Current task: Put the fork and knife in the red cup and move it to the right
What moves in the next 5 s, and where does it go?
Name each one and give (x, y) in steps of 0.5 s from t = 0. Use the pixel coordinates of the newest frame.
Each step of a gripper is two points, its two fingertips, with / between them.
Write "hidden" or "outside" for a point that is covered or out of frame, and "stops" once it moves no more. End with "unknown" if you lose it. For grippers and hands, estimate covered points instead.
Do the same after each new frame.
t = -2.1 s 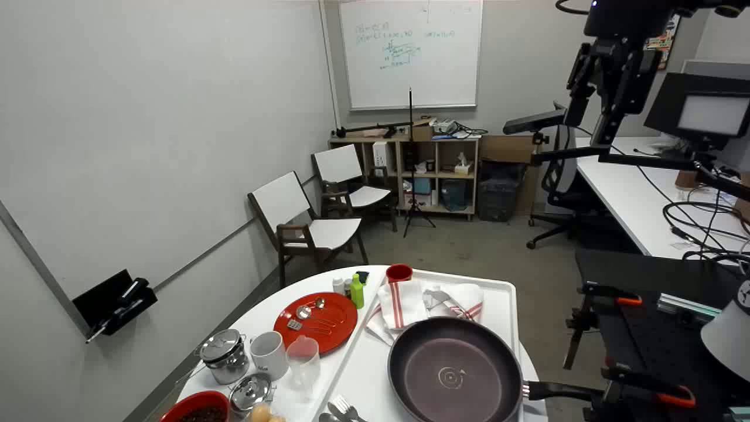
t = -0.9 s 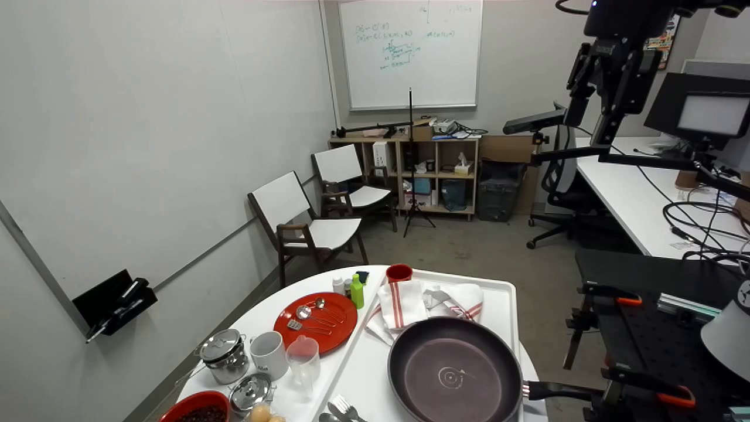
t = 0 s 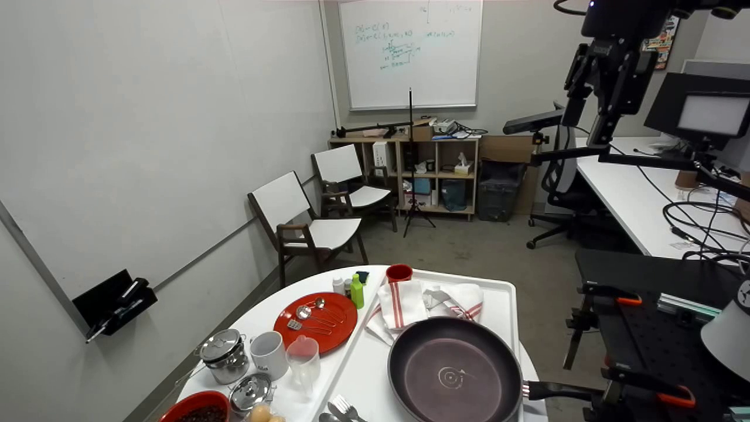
gripper: (565, 124)/(589, 145) (521, 131)/(537, 152) (459, 136)/(465, 157) (398, 160)/(392, 178) (355, 201)/(342, 222) (341, 244)/(324, 271) (341, 284)/(323, 316) (352, 322)/(334, 358) (367, 342)/(351, 380) (369, 344)/(356, 381) (354, 353)/(340, 391)

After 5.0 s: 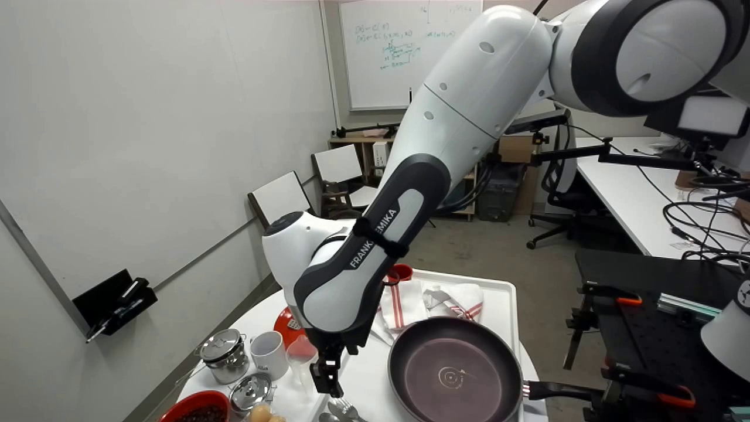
gripper: (354, 353)/(340, 391) (351, 352)/(337, 390) (351, 352)/(337, 391) (352, 352)/(338, 391) (345, 374)/(328, 410) (347, 382)/(327, 416) (355, 379)/(335, 411) (354, 389)/outside (350, 400)/outside (360, 402)/outside (357, 407)/outside

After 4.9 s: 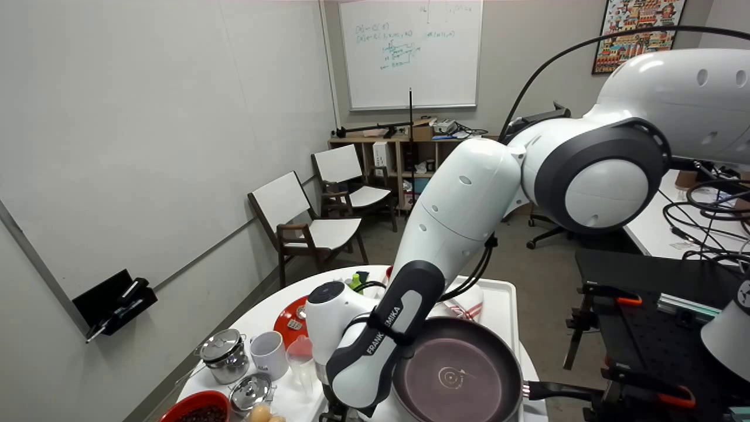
gripper: (358, 406)/outside (354, 415)/outside (353, 417)/outside (352, 421)/outside outside outside outside outside (324, 405)/(322, 408) (346, 414)/outside (361, 414)/outside

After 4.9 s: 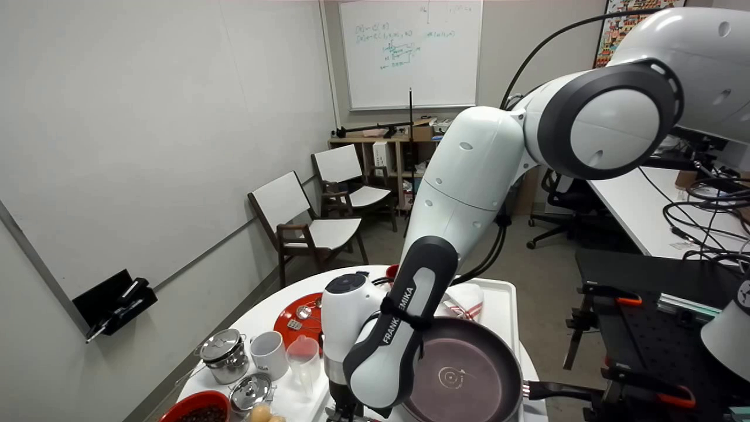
red-handled knife: (345, 417) (345, 417) (346, 417) (349, 416) hidden hidden hidden hidden (362, 416) stops
gripper: (357, 414)/outside outside outside outside outside outside outside outside outside (388, 421)/outside (387, 421)/outside

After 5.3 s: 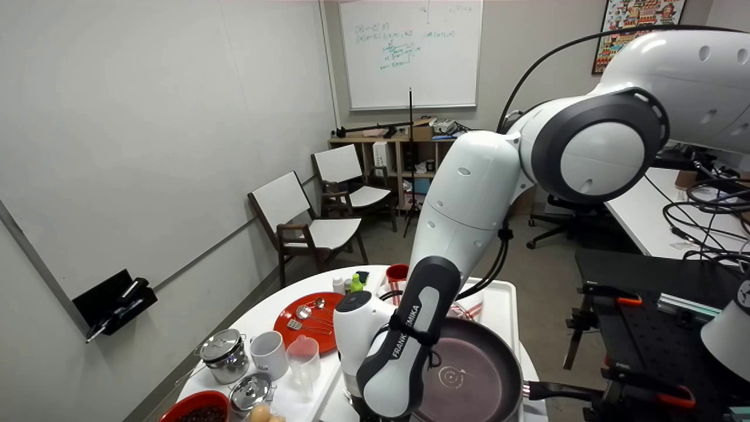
red-handled fork: (366, 415) (359, 416) (346, 420) (343, 419) (349, 415) (350, 384) (350, 341) (362, 301) (374, 275) (386, 261) (394, 250)
red-handled knife: (362, 416) (358, 416) (346, 419) (344, 418) (349, 414) (349, 383) (346, 339) (358, 301) (372, 276) (384, 262) (392, 250)
gripper: (386, 421)/outside outside outside outside outside (361, 390)/(358, 396) (359, 348)/(355, 353) (368, 309)/(365, 312) (382, 283)/(378, 285) (391, 268)/(387, 270) (399, 256)/(395, 258)

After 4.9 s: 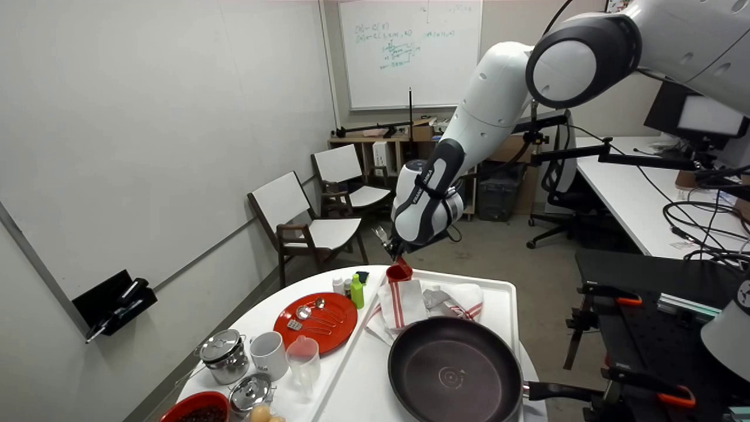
gripper: (397, 258)/(394, 260) (403, 247)/(399, 249) (392, 253)/(388, 255) (388, 253)/(384, 254) (390, 244)/(386, 245) (392, 248)/(388, 249) (394, 255)/(390, 256) (389, 261)/(385, 262) (389, 264)/(385, 266) (392, 261)/(388, 262) (390, 258)/(385, 259)

